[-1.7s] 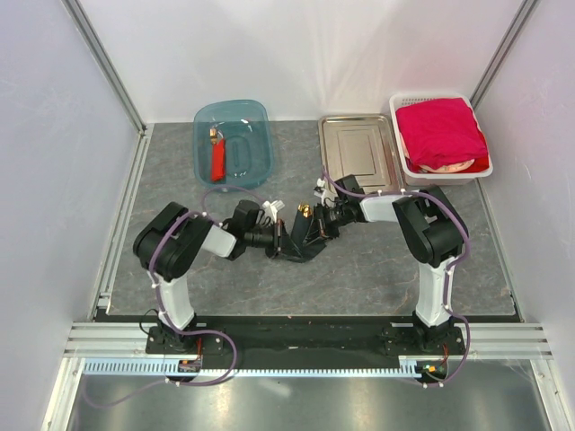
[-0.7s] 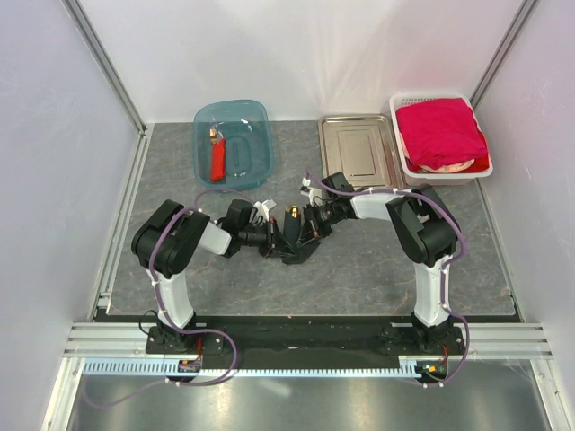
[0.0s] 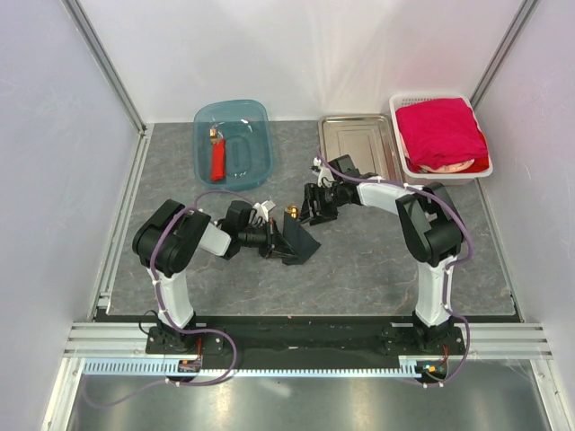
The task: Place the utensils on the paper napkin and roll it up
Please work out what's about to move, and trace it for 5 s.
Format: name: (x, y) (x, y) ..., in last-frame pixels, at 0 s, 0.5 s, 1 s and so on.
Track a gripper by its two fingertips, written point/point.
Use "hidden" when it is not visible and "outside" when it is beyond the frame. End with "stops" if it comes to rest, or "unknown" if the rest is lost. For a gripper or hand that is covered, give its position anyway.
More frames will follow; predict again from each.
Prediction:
black napkin with gold utensils: (298, 241) (298, 241) (298, 241) (297, 241) (297, 240) (298, 240) (297, 237) (293, 228) (286, 224) (280, 221) (276, 221)
robot's left gripper: (297, 255)/(297, 255) (297, 255)/(297, 255) (297, 254)/(297, 254) (298, 255)/(298, 255) (295, 252)/(300, 249) (257, 210)/(271, 208) (234, 200)/(250, 201) (233, 196)/(246, 203) (243, 205)/(250, 216) (260, 213)/(265, 222) (266, 209)/(270, 217)
robot's right gripper: (298, 223)/(310, 224) (292, 221)/(301, 222) (293, 224)/(301, 225) (296, 230)/(297, 230) (295, 229)/(295, 229) (296, 227)/(296, 227) (295, 225)/(295, 225) (291, 217)/(291, 217) (283, 209)/(283, 209) (273, 203)/(273, 203) (269, 204)/(269, 204)

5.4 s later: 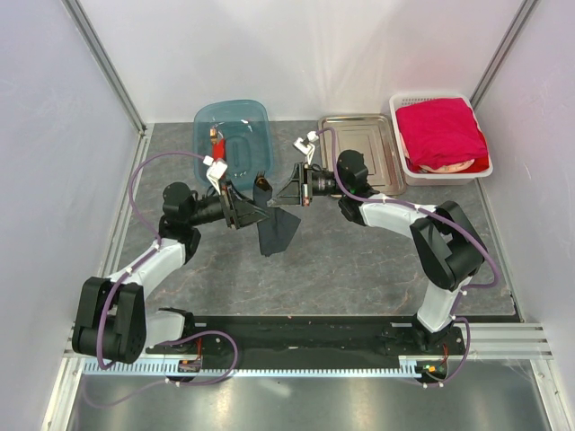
black napkin with gold utensils: (274, 221) (272, 212) (270, 204) (266, 196) (261, 188) (259, 185) (257, 181) stops
robot's left gripper: (268, 209)/(270, 213) (269, 210)/(269, 210) (263, 195)/(263, 195) (259, 186)/(259, 186) (258, 183)/(258, 183) (255, 178)/(255, 178) (254, 176)/(254, 176) (254, 176)/(254, 176) (255, 176)/(255, 176) stops
robot's right gripper: (268, 205)/(268, 205) (267, 203)/(267, 203) (282, 173)/(285, 171) (281, 193)/(282, 192) (280, 195)/(282, 193) (301, 168)/(309, 161) (270, 198)/(277, 184) (261, 198)/(270, 185) (258, 205)/(267, 193) (254, 205)/(258, 200) (253, 205)/(254, 204)

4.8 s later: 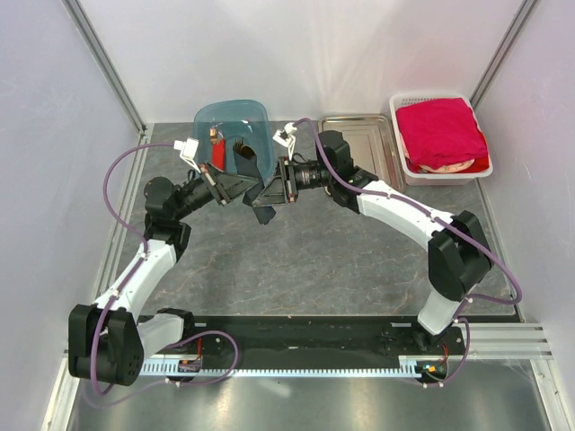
robot's left gripper: (257, 179)/(257, 179) (256, 181)/(256, 181) (245, 184)/(253, 187) (248, 190)/(255, 192) (254, 188)/(256, 189) (256, 192)/(256, 192) (257, 195)/(257, 195) (258, 197)/(258, 197) (258, 196)/(258, 196) (258, 194)/(258, 194) (258, 190)/(258, 190)
robot's right gripper: (254, 204)/(255, 203) (254, 206)/(254, 205) (257, 203)/(258, 202) (256, 203)/(257, 201) (255, 202)/(255, 201) (256, 204)/(259, 199) (259, 174)/(263, 167) (254, 178)/(254, 178) (254, 185)/(259, 179) (263, 200)/(263, 200) (262, 205)/(265, 202)

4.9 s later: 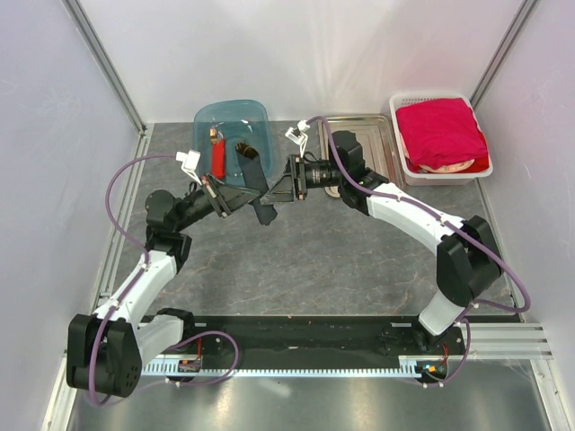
robot's right gripper: (262, 201)/(265, 198) (263, 209)/(263, 209) (263, 197)/(266, 193) (257, 185)/(261, 180) (252, 182)/(255, 180) (250, 185)/(254, 182) (254, 187)/(254, 187) (252, 184)/(252, 184) (252, 183)/(252, 183) (254, 188)/(254, 188) (254, 188)/(254, 188)

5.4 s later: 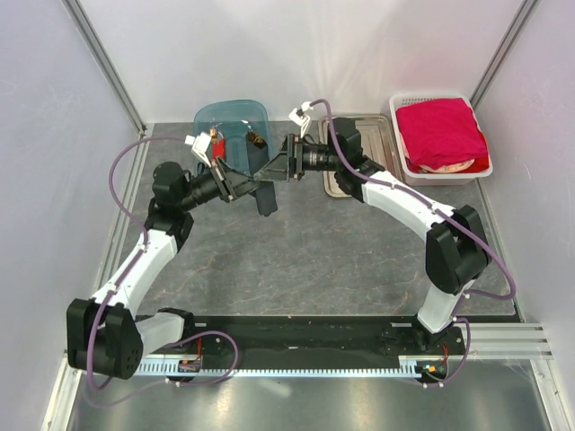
black napkin with gold utensils: (261, 174) (254, 145) (249, 133) (250, 144) (252, 147) (253, 149) (253, 150) (249, 149) stops
robot's left gripper: (262, 181)/(263, 181) (255, 139)/(256, 138) (251, 139)/(252, 138) (251, 149)/(252, 147) (253, 153)/(254, 152) (253, 155)/(255, 153) (250, 156)/(255, 151) (244, 154)/(257, 146) (234, 154)/(253, 145) (221, 138)/(244, 133) (201, 132)/(229, 135)
robot's right gripper: (256, 176)/(264, 174) (298, 146)/(310, 148) (303, 152)/(316, 153) (304, 157)/(317, 159) (303, 159)/(317, 161) (303, 161)/(317, 164) (303, 160)/(316, 163) (303, 159)/(316, 163) (302, 159)/(315, 162) (303, 159)/(316, 162) (331, 157)/(352, 154)

